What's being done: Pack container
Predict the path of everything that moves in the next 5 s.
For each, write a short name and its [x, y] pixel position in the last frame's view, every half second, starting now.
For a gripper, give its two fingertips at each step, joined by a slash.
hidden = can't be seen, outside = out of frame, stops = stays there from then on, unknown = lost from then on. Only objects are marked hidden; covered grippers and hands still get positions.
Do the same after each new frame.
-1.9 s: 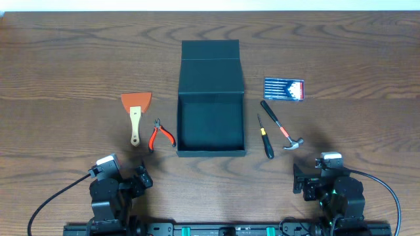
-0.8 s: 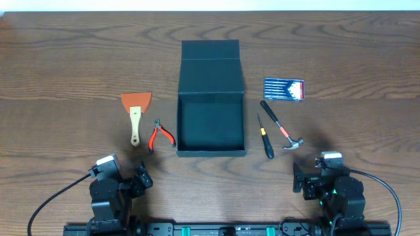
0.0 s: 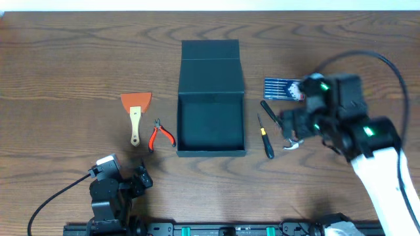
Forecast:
black and yellow screwdriver: [266, 137] [266, 137] [266, 137] [266, 137] [266, 137] [266, 137] [264, 121] [226, 92] [213, 120] [215, 126] [215, 126]
robot's right gripper: [276, 118]/[310, 111] [259, 118]/[291, 109] [257, 135]/[285, 127] [251, 144]/[276, 137] [258, 143]/[272, 140] [263, 142]/[267, 141] [262, 122]/[266, 121] [224, 101]/[228, 99] [213, 126]/[216, 123] [215, 130]/[222, 124] [205, 121]/[229, 99]

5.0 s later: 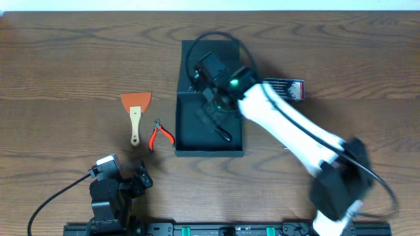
small claw hammer: [281, 126] [281, 126] [281, 126] [280, 127] [280, 128] [279, 129] [246, 106] [215, 98] [206, 114] [210, 120] [212, 122]
robot's right gripper: [205, 121]/[229, 99] [275, 113]/[310, 101] [270, 128]/[298, 121] [270, 131]/[291, 126] [273, 132]/[284, 129] [279, 131]/[280, 131] [263, 103]/[263, 103] [207, 98]/[207, 97] [207, 119]/[207, 119] [212, 127]/[213, 126] [208, 130]/[216, 120]

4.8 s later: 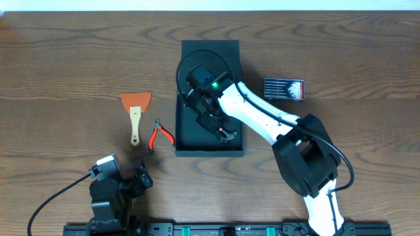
blue precision screwdriver set: [284, 89] [284, 89] [284, 89] [284, 89] [284, 89] [284, 90] [281, 96] [278, 102] stops
robot's right gripper: [209, 129]/[215, 121] [199, 122]/[217, 101] [261, 68]/[288, 43] [266, 76]/[289, 55] [268, 87]/[289, 72] [272, 91]/[293, 79] [272, 101]/[292, 91] [270, 110]/[291, 99] [264, 110]/[286, 94] [267, 112]/[288, 97] [270, 111]/[286, 100]

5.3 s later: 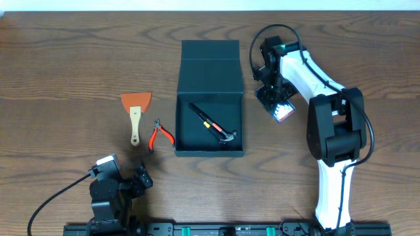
blue precision screwdriver set: [275, 104] [256, 89] [239, 91] [223, 107] [208, 124] [205, 126] stops
robot's right gripper: [269, 110]/[285, 99] [263, 87]/[281, 74] [210, 108]/[223, 89] [203, 129]/[214, 111] [203, 136]/[214, 117] [200, 138]/[215, 113] [227, 110]/[254, 79] [287, 153]/[325, 131] [294, 165]/[331, 146] stops

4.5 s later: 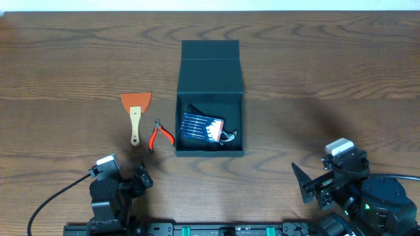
orange scraper with wooden handle: [136, 115] [136, 115] [136, 115] [136, 115] [136, 115] [136, 115] [136, 115] [135, 116] [130, 115] [123, 105] [148, 96]
robot's left gripper: [110, 169]/[141, 160] [105, 163]/[138, 153] [97, 132]/[132, 120] [109, 118]/[140, 106] [111, 115]/[143, 111] [114, 126]/[144, 122] [116, 129]/[144, 125] [125, 129]/[139, 127] [131, 126]/[133, 126] [129, 120]/[132, 119] [136, 96]/[139, 95]

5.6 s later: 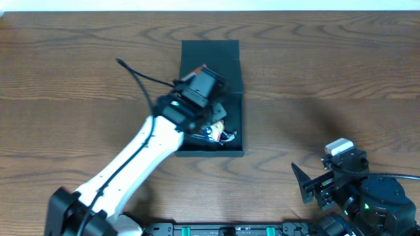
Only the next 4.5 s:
orange scraper with wooden handle: [203, 92] [211, 114] [210, 116] [209, 118] [208, 121] stops
robot's left gripper: [218, 114]/[220, 113] [229, 123]/[231, 121] [229, 125]/[230, 123] [229, 126]/[230, 124] [230, 128]/[232, 125] [226, 133]/[235, 116] [150, 126]/[167, 104] [119, 118]/[144, 111] [127, 130]/[151, 128] [138, 144]/[161, 141]

